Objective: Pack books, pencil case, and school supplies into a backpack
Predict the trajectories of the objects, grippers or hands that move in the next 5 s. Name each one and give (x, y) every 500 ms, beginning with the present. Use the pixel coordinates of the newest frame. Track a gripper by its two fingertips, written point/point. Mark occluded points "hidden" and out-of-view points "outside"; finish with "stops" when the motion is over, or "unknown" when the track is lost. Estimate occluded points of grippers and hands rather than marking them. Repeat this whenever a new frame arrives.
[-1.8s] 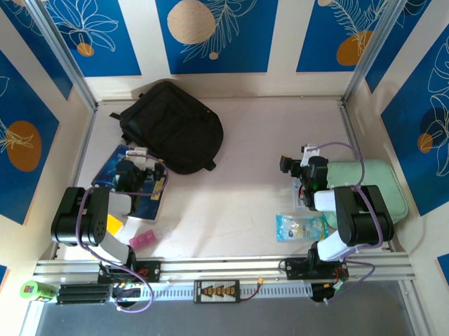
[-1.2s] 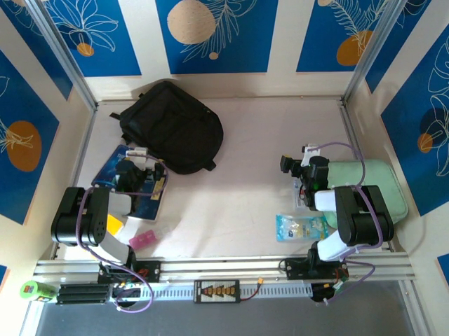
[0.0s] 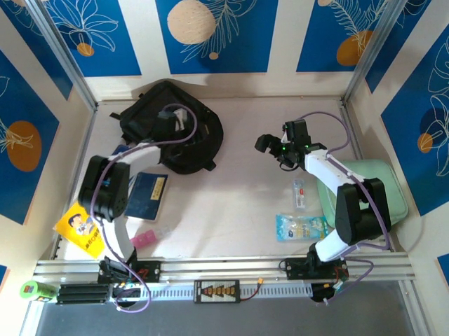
black backpack: (172, 127) (177, 130) (206, 155) (212, 161) (217, 160) (225, 156) stops
left gripper: (206, 130)/(206, 135) (234, 136)/(232, 141) (243, 178)/(240, 180) (228, 184)/(226, 188) (218, 176)/(215, 181) (226, 169)/(224, 174) (244, 175)/(241, 180) (250, 181)/(248, 184) (251, 182)/(249, 185) (252, 180)/(250, 183) (250, 176)/(248, 180)
right gripper: (257, 144)/(261, 148) (257, 144)/(261, 149) (273, 145)/(279, 151) (255, 138)/(261, 146) (245, 138)/(254, 146) (254, 153)/(266, 161) (256, 172)/(261, 176) (256, 180)/(260, 183) (257, 180)/(260, 183) (257, 178)/(261, 182) (256, 168)/(266, 176)

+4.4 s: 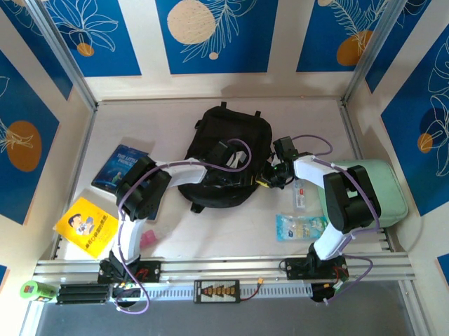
black backpack: (227, 158) (227, 157) (226, 157) (226, 157) (225, 157) (225, 157) (224, 156) (224, 156) (225, 153) (226, 149) (228, 146)
left gripper: (252, 181)/(250, 184) (251, 177)/(249, 181) (250, 174)/(248, 178) (249, 173)/(247, 177) (248, 172)/(246, 177) (248, 174)/(245, 178) (247, 175)/(245, 179) (246, 177)/(244, 180) (236, 182)/(234, 185) (220, 187)/(218, 190) (212, 186)/(210, 189)
right gripper: (257, 180)/(260, 183) (256, 170)/(265, 177) (256, 162)/(268, 173) (253, 166)/(264, 176) (251, 170)/(260, 179) (250, 172)/(258, 180) (249, 173)/(257, 181) (248, 175)/(256, 182) (249, 171)/(255, 177) (250, 164)/(256, 170) (251, 153)/(262, 165)

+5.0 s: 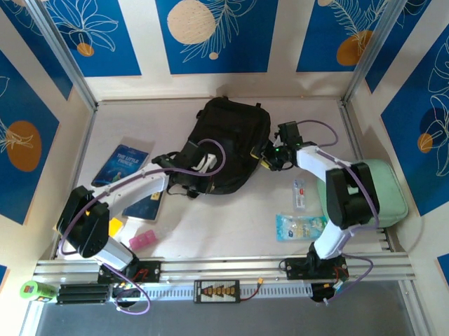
black backpack: (228, 146) (232, 146) (234, 146) (235, 146) (233, 142) (216, 144) (213, 145) (213, 145) (213, 145) (214, 146) (218, 147)
left gripper: (212, 186)/(210, 189) (238, 181)/(235, 185) (239, 183)/(236, 186) (226, 183)/(224, 186) (217, 183)/(215, 186) (225, 183)/(223, 186) (228, 182)/(226, 185) (224, 182)/(222, 185) (214, 184)/(212, 187) (203, 182)/(201, 186) (195, 171)/(194, 174)
right gripper: (251, 153)/(262, 165) (255, 168)/(267, 186) (249, 175)/(257, 189) (254, 175)/(258, 181) (257, 169)/(260, 172) (255, 157)/(259, 162) (247, 165)/(261, 181) (243, 170)/(253, 183) (242, 171)/(247, 178) (244, 173)/(247, 177) (248, 175)/(250, 178)

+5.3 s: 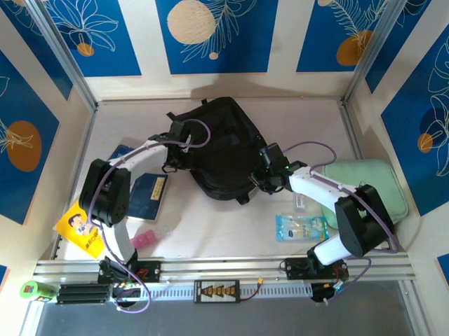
black backpack: (221, 148) (231, 147) (239, 146) stops
navy book with yellow label: (146, 196) (146, 196) (146, 196) (149, 195) (164, 190) (172, 191) (175, 191) (176, 191) (177, 190) (182, 186) (183, 183)
left gripper: (192, 161)/(192, 165) (194, 150)/(192, 157) (190, 149)/(186, 159) (171, 178)/(164, 188) (177, 174)/(171, 184) (168, 172)/(160, 183) (166, 174)/(156, 186) (168, 179)/(155, 193) (170, 183)/(154, 198) (171, 180)/(159, 193) (175, 177)/(164, 189)
right gripper: (250, 176)/(253, 180) (247, 173)/(255, 182) (240, 169)/(253, 181) (222, 162)/(235, 171) (213, 166)/(225, 175) (187, 176)/(198, 183) (178, 182)/(189, 188) (181, 185)/(192, 191) (185, 186)/(194, 193) (189, 183)/(194, 187) (191, 181)/(194, 184)

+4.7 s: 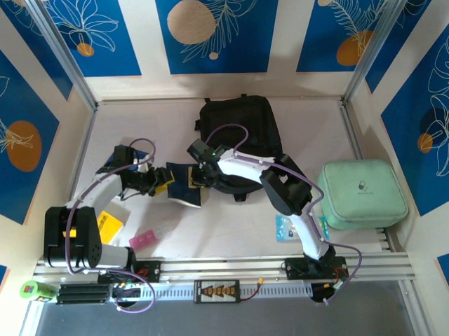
black backpack: (241, 144) (241, 144) (241, 144) (241, 144) (241, 144) (241, 144) (241, 144) (241, 144) (241, 144) (228, 145) (209, 146)
navy book with yellow label: (184, 184) (183, 182) (178, 171) (173, 160) (195, 134) (218, 136) (224, 141) (231, 146) (257, 154) (260, 156) (257, 145)
left gripper: (172, 178)/(161, 190) (177, 176)/(166, 189) (171, 169)/(165, 178) (165, 162)/(163, 167) (187, 139)/(184, 143) (211, 141)/(209, 145) (216, 144)/(211, 153) (222, 146)/(213, 160) (230, 146)/(216, 156) (226, 155)/(214, 161) (219, 164)/(210, 170)
right gripper: (191, 181)/(194, 185) (191, 181)/(194, 184) (190, 176)/(199, 182) (190, 171)/(203, 181) (224, 159)/(235, 174) (230, 146)/(234, 165) (232, 151)/(236, 163) (234, 156)/(237, 162) (259, 162)/(261, 166) (264, 165)/(266, 168) (261, 155)/(263, 159)

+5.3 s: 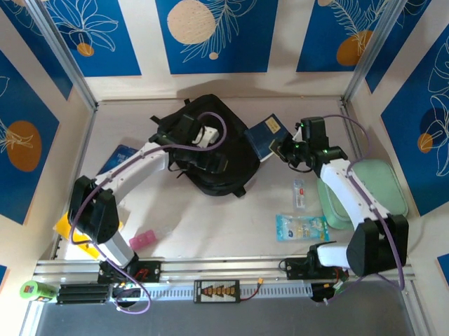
black backpack: (208, 145) (208, 145) (208, 145) (208, 145) (208, 145) (211, 146) (214, 148) stops
navy book with yellow label: (268, 137) (288, 145) (289, 150) (290, 152) (290, 153) (280, 153) (269, 153) (248, 155) (230, 153) (221, 153) (219, 150)
left gripper: (227, 164)/(217, 171) (234, 192)/(222, 187) (231, 189)/(220, 184) (231, 187)/(221, 184) (229, 186)/(225, 185) (223, 176)/(219, 174) (217, 165)/(213, 163) (214, 162)/(209, 159) stops
right gripper: (270, 147)/(273, 150) (288, 154)/(291, 157) (289, 158)/(291, 161) (290, 159)/(293, 163) (290, 161)/(293, 165) (281, 162)/(284, 166) (272, 163)/(275, 167) (254, 161)/(256, 166) (237, 153)/(238, 159) (229, 151)/(230, 158) (227, 146)/(229, 155)

